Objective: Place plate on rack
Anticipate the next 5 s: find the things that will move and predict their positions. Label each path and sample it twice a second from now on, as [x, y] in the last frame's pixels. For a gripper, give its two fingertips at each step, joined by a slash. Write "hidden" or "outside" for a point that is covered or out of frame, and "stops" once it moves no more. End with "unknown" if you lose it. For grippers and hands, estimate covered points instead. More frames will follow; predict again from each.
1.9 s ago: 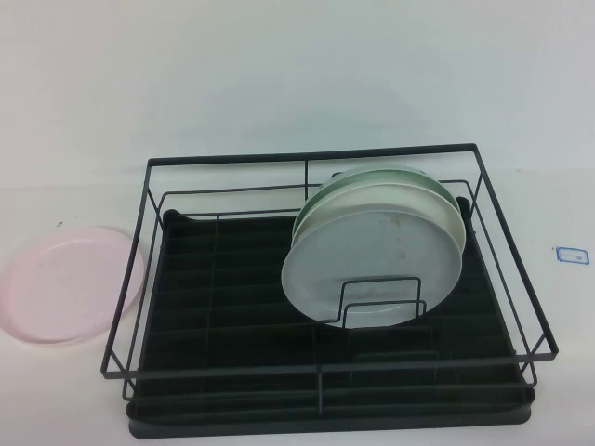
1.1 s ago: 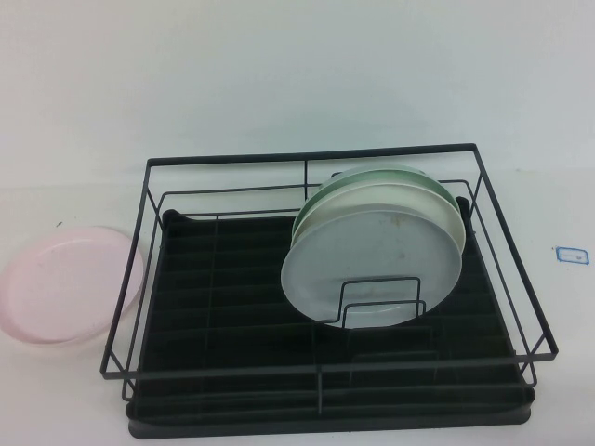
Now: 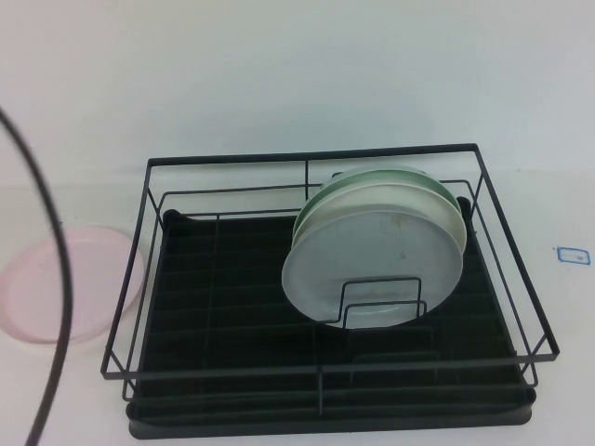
pink plate: [71, 284] [71, 284] [71, 284] [67, 280] [60, 274] [19, 167] [191, 197] [307, 221] [333, 223] [350, 208] [367, 193]
robot's left gripper: outside outside outside outside outside outside [47, 128]/[49, 128] [196, 177]/[197, 177] [197, 174]/[198, 174] [200, 164]/[201, 164] [220, 129]/[268, 106]
robot's right gripper: outside outside outside outside outside outside [567, 269]/[567, 269] [425, 184]/[441, 170] [462, 132]/[480, 125] [416, 163]/[422, 162] [429, 143]/[431, 139]

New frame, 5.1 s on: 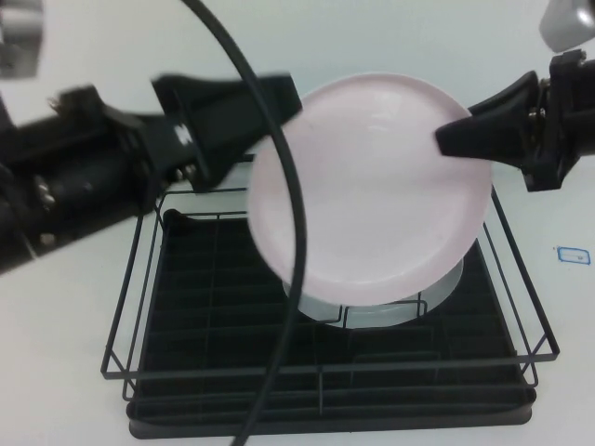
pink plate: [370, 190] [379, 205] [388, 220] [395, 240] [398, 267] [402, 294] [400, 299] stops
robot's left gripper: [216, 110]/[267, 89] outside outside outside outside outside outside outside outside [4, 230]/[4, 230] outside
robot's right gripper: [440, 134]/[442, 130] [456, 138]/[458, 131] [408, 142]/[409, 134] [434, 185]/[435, 177] [442, 231]/[444, 224] [443, 246]/[446, 238] [424, 251]/[433, 228] [460, 169]/[464, 159] outside outside outside

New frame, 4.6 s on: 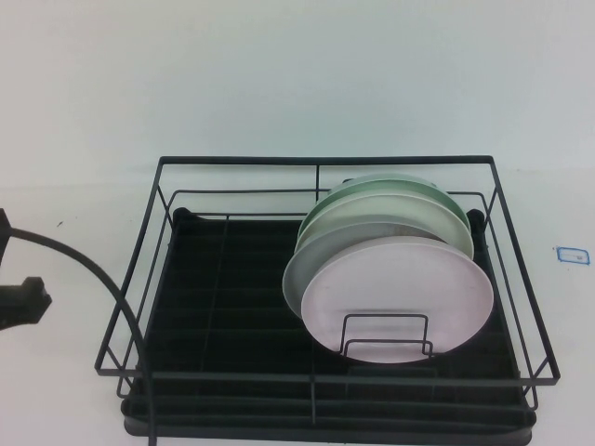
robot's left gripper: [6, 230]/[6, 230] outside outside outside outside outside stops

